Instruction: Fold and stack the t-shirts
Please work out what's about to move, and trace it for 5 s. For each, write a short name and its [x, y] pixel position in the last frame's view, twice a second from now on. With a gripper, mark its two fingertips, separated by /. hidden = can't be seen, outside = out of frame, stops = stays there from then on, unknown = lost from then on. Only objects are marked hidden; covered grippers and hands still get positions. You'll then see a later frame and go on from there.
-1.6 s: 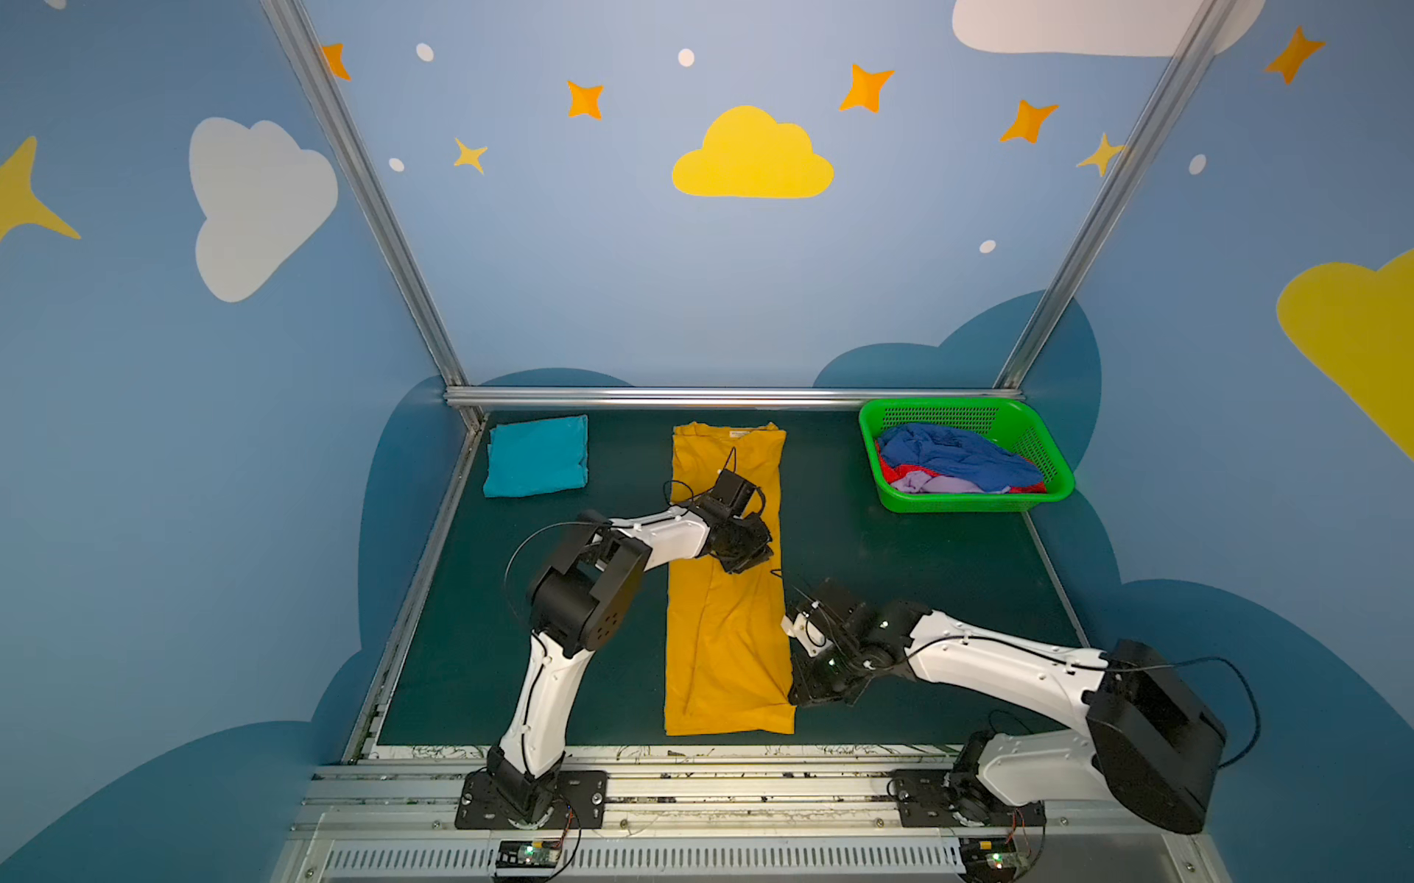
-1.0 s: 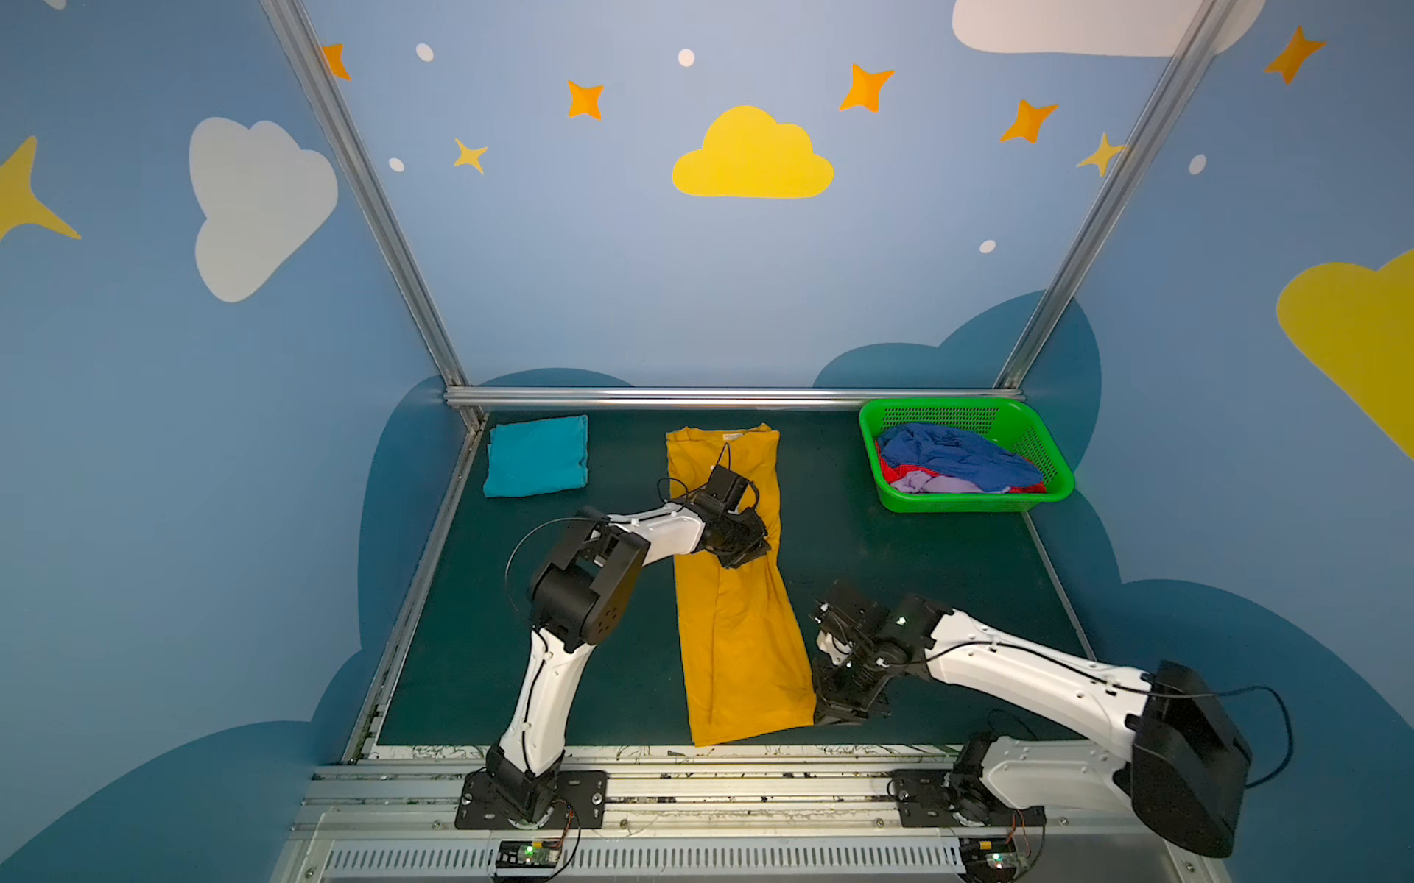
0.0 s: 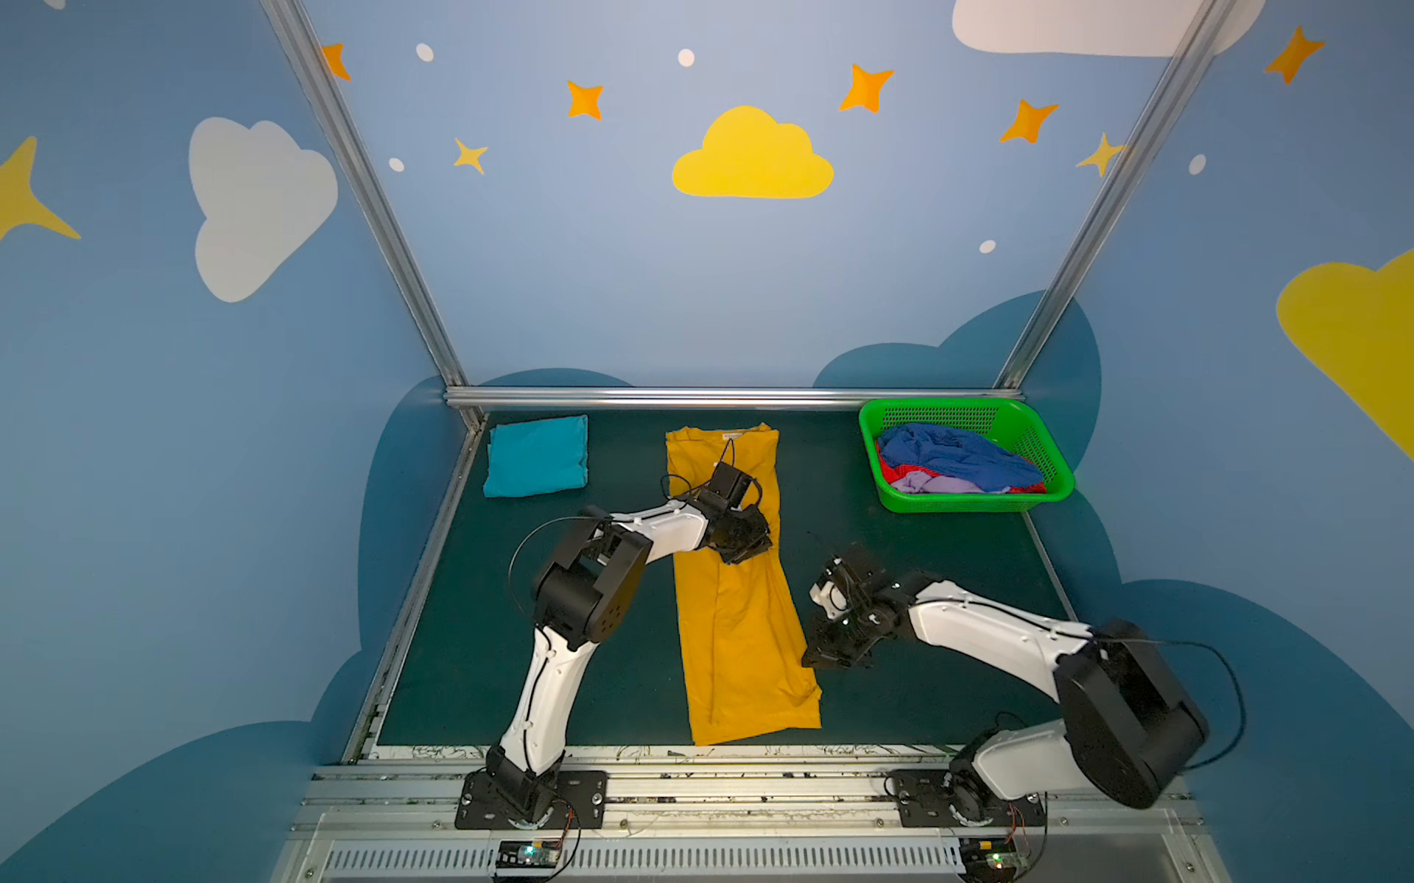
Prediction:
robot's left gripper: [765, 544]/[769, 541] [766, 543]/[770, 540] [760, 546]/[783, 531] [603, 510]/[624, 482] [564, 620]/[588, 585] [596, 643]/[621, 613] [637, 689]/[674, 663] [656, 710]/[696, 685] [640, 690]/[680, 663] [629, 687]/[673, 657] [706, 604]/[729, 595]
robot's right gripper: [804, 664]/[804, 664] [829, 748]/[829, 748] [800, 691]/[826, 683] [733, 702]/[756, 682] [706, 723]/[726, 700] [745, 681]/[745, 681] [863, 651]/[863, 651] [864, 659]/[865, 659] [764, 713]/[764, 713] [716, 765]/[730, 744] [816, 713]/[828, 710]

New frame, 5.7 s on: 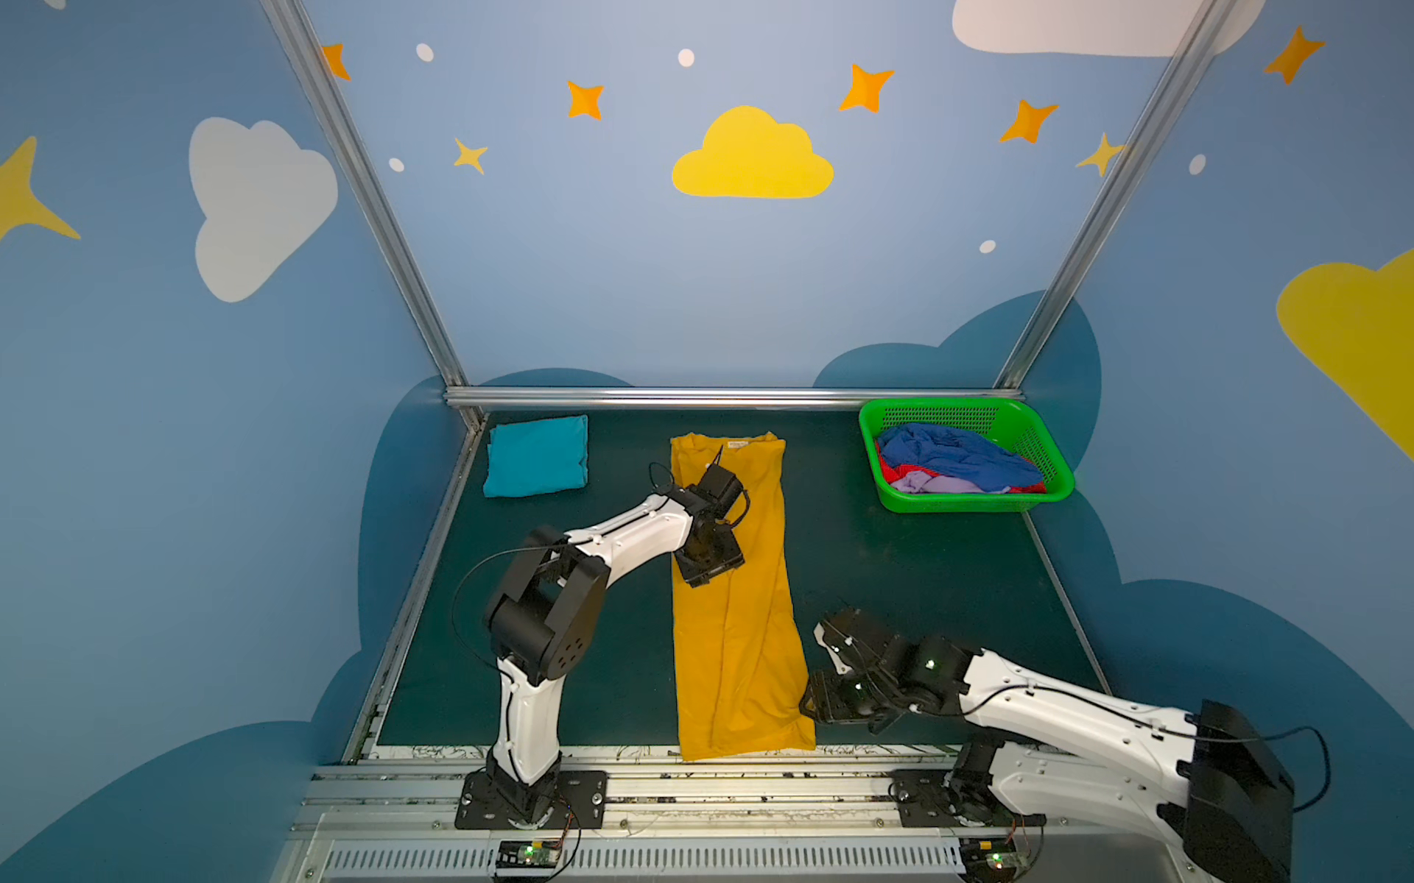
yellow t-shirt: [736, 603] [736, 603] [749, 621] [756, 634] [756, 634] [747, 614] [739, 597] stops
robot's left gripper: [710, 576]/[736, 566] [706, 569]/[731, 559] [699, 569]/[722, 558] [707, 534]/[738, 521] [736, 496]/[750, 491] [707, 470]/[716, 465] [665, 441]/[671, 434] [672, 442]/[678, 436] [700, 442]/[720, 427] [679, 488]/[713, 474] [683, 680]/[721, 670]
robot's right gripper: [802, 708]/[829, 706] [794, 706]/[794, 706] [838, 733]/[839, 733] [847, 741]/[847, 741] [842, 731]/[842, 731] [832, 682]/[832, 682] [821, 666]/[821, 666] [851, 703]/[851, 703] [835, 673]/[866, 685] [832, 681]/[853, 685] [833, 708]/[836, 708]

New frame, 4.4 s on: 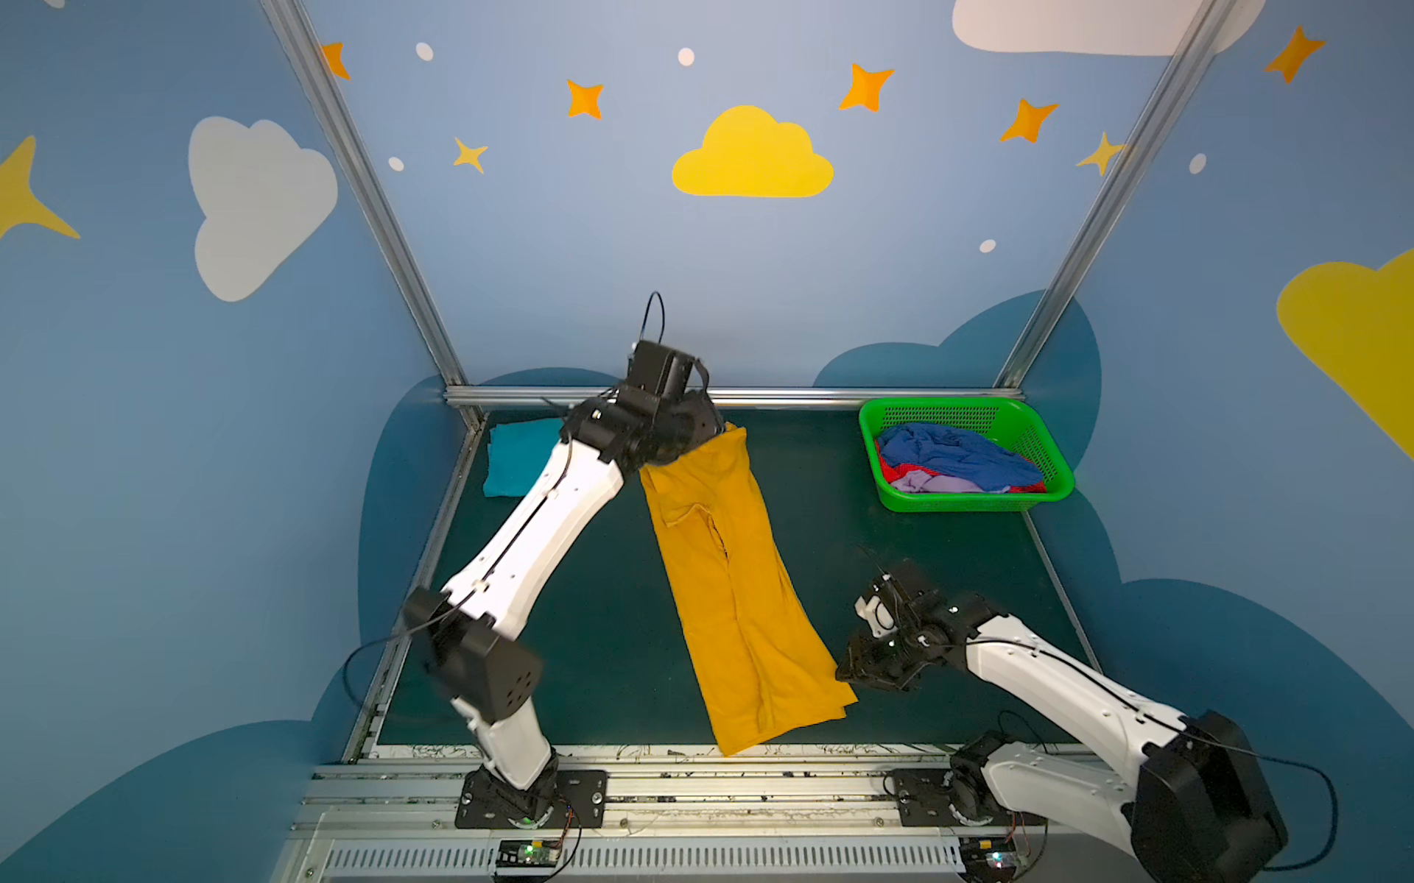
yellow t-shirt: [738, 594] [734, 593] [731, 592] [731, 591] [727, 582] [719, 554] [711, 526] stops
robot's left gripper: [686, 432]/[719, 417] [668, 671]/[707, 659] [689, 730]/[731, 720] [715, 728]/[717, 727] [701, 701]/[701, 701] [677, 594]/[677, 594] [670, 534]/[670, 534] [648, 534]/[656, 521] [661, 517]/[667, 511] [643, 566]/[676, 545] [671, 530]/[673, 529]
robot's right gripper: [837, 677]/[858, 682] [828, 704]/[846, 705] [831, 708]/[831, 708] [829, 709]/[829, 709] [816, 691]/[816, 691] [781, 580]/[782, 580] [749, 512]/[749, 512] [740, 507]/[749, 512] [762, 498]/[762, 498] [739, 515]/[760, 518] [744, 502]/[744, 502]

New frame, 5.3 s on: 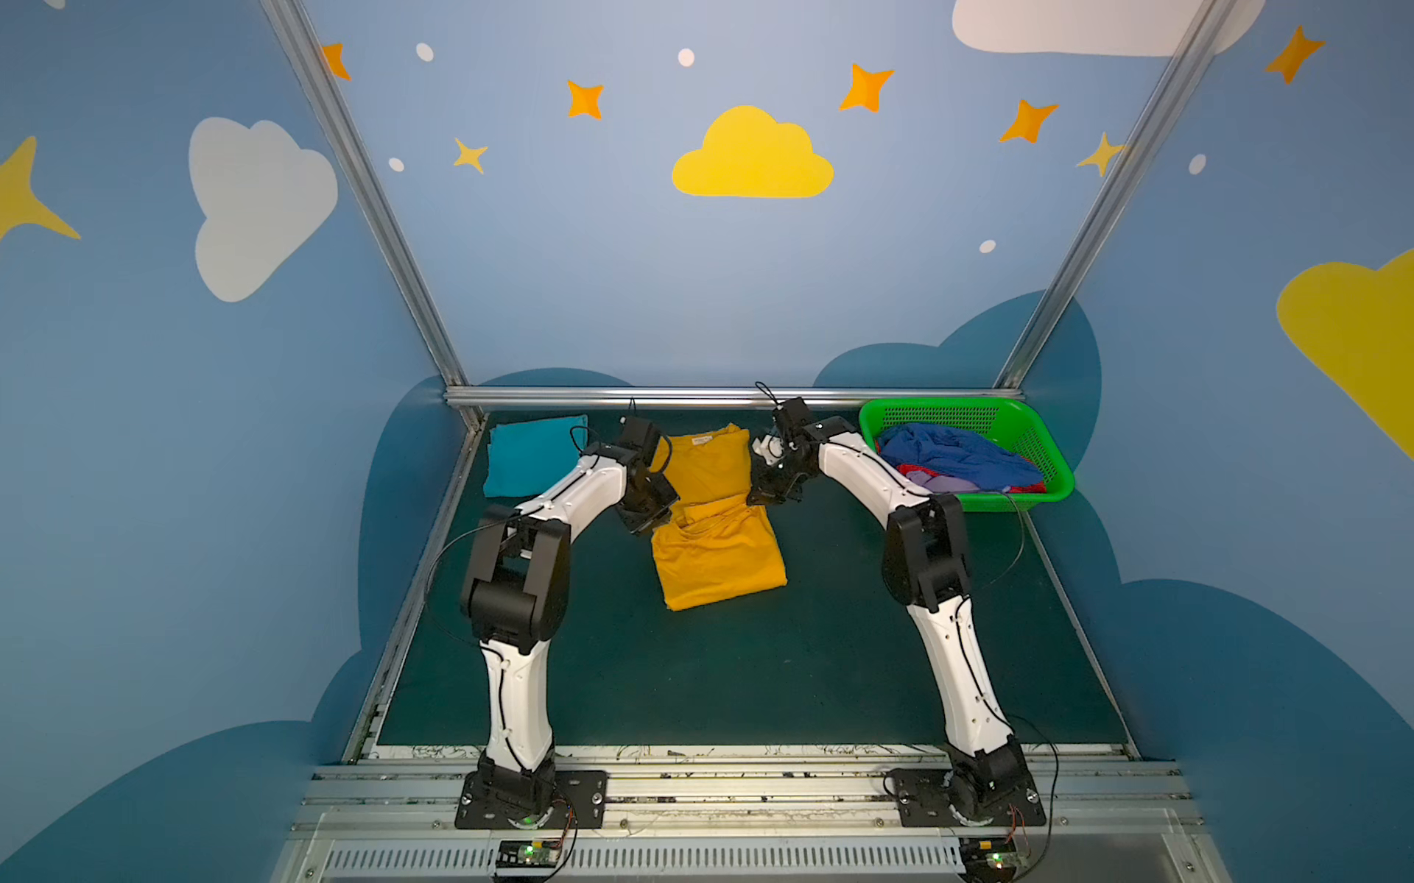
yellow t-shirt: [711, 519] [714, 517] [714, 517] [714, 516] [715, 514] [716, 513] [716, 511] [716, 510] [714, 512] [740, 549] [763, 553]
robot's left gripper: [667, 518]/[667, 518] [650, 501]/[667, 487] [660, 505]/[664, 502] [705, 543]/[710, 539] [703, 496]/[708, 491] [698, 473]/[712, 460] [660, 594]/[688, 574] [669, 600]/[699, 578] [687, 592]/[693, 588] [689, 623]/[690, 623] [714, 570]/[714, 570]
robot's right gripper: [748, 501]/[748, 501] [750, 493]/[766, 499] [766, 483]/[766, 483] [734, 540]/[734, 540] [736, 491]/[736, 491] [746, 467]/[747, 467] [778, 541]/[798, 547] [785, 573]/[803, 579] [783, 571]/[783, 571] [798, 625]/[798, 625] [825, 617]/[825, 617]

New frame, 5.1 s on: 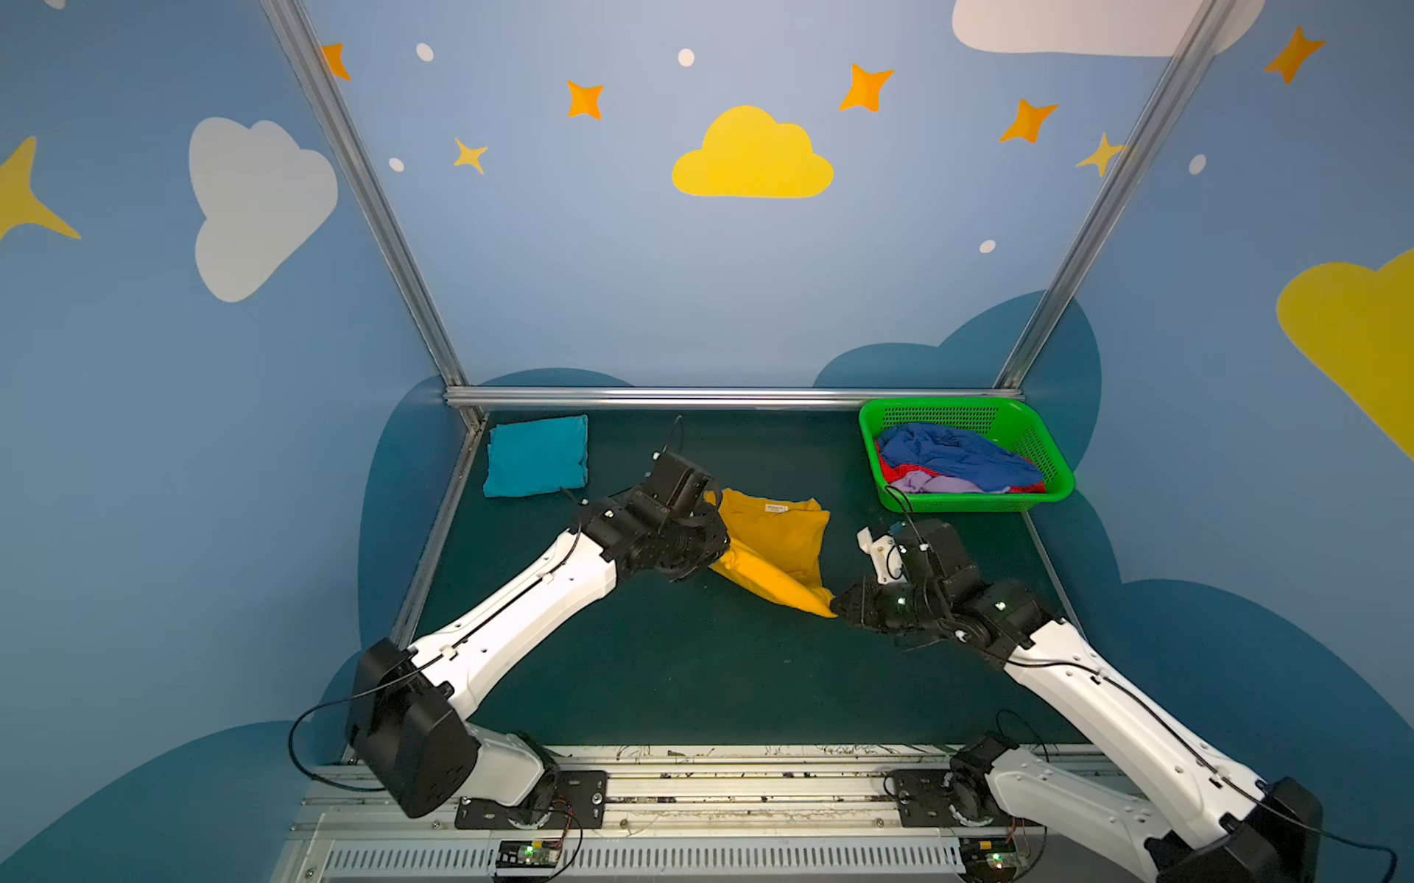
yellow t-shirt: [769, 550] [765, 540] [762, 533] [762, 533] [762, 530] [764, 529] [777, 528] [798, 528] stops
robot's left gripper: [723, 546]/[724, 545] [724, 508]/[724, 508] [720, 490]/[722, 489] [697, 480]/[719, 459] [697, 488]/[726, 468] [694, 518]/[723, 498] [697, 525]/[725, 506] [698, 527]/[727, 507] [735, 478]/[768, 466] [732, 479]/[758, 469] [719, 491]/[748, 480]
robot's right gripper: [832, 604]/[832, 604] [837, 535]/[837, 535] [815, 503]/[815, 503] [815, 494]/[829, 503] [797, 486]/[818, 494] [805, 506]/[811, 508] [822, 476]/[822, 476] [838, 507]/[855, 515] [849, 504]/[866, 512] [837, 493]/[842, 494] [813, 495]/[822, 497]

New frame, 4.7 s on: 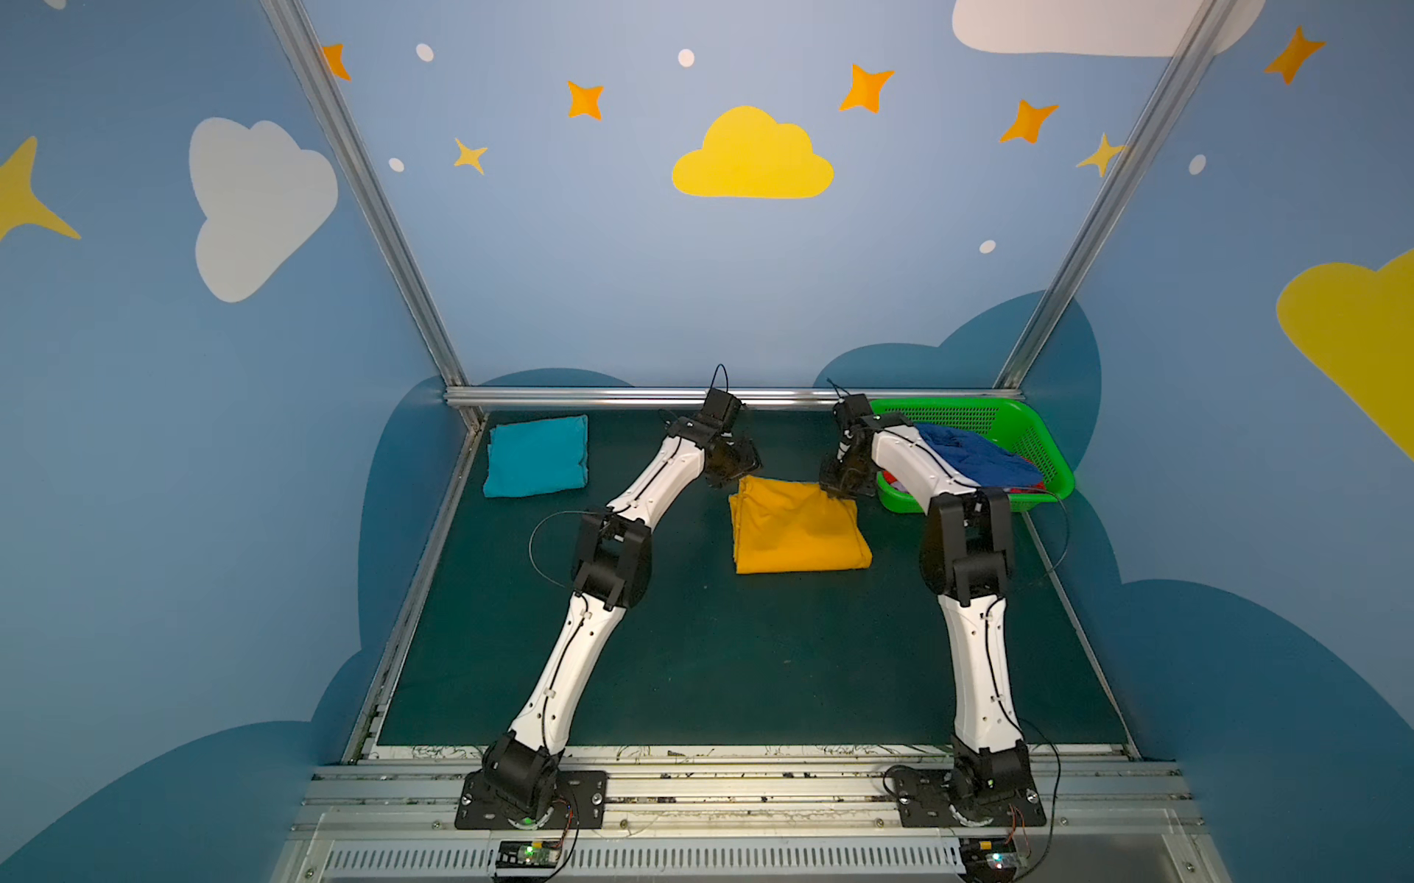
yellow t-shirt: [795, 528] [794, 529] [793, 531] [795, 531] [799, 531] [802, 530] [666, 467] [591, 456] [577, 461] stops
robot's left gripper: [735, 474]/[761, 464] [697, 506]/[730, 493] [750, 489]/[773, 480] [732, 510]/[753, 500] [707, 537]/[740, 522] [754, 518]/[754, 518] [600, 416]/[601, 415] [537, 435]/[541, 432] [468, 490]/[513, 463] [467, 565]/[520, 529] [481, 588]/[535, 562]
robot's right gripper: [829, 494]/[834, 495] [817, 498]/[835, 502] [837, 489]/[837, 489] [827, 531]/[827, 531] [847, 493]/[864, 498] [871, 525]/[890, 531] [870, 544]/[889, 549] [851, 547]/[867, 552] [877, 535]/[922, 549] [922, 572]/[975, 577] [905, 538]/[959, 543]

